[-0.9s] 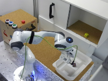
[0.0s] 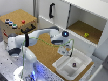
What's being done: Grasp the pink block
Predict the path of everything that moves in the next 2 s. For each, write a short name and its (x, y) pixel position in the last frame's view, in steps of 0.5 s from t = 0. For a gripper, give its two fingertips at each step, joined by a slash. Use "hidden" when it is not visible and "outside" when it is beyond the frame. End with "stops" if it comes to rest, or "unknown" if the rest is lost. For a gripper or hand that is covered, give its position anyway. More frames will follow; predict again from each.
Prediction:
gripper: (66, 47)/(59, 45) (55, 37)/(48, 36) (42, 28)/(35, 29) (32, 23)/(27, 25) (29, 19)/(25, 22)

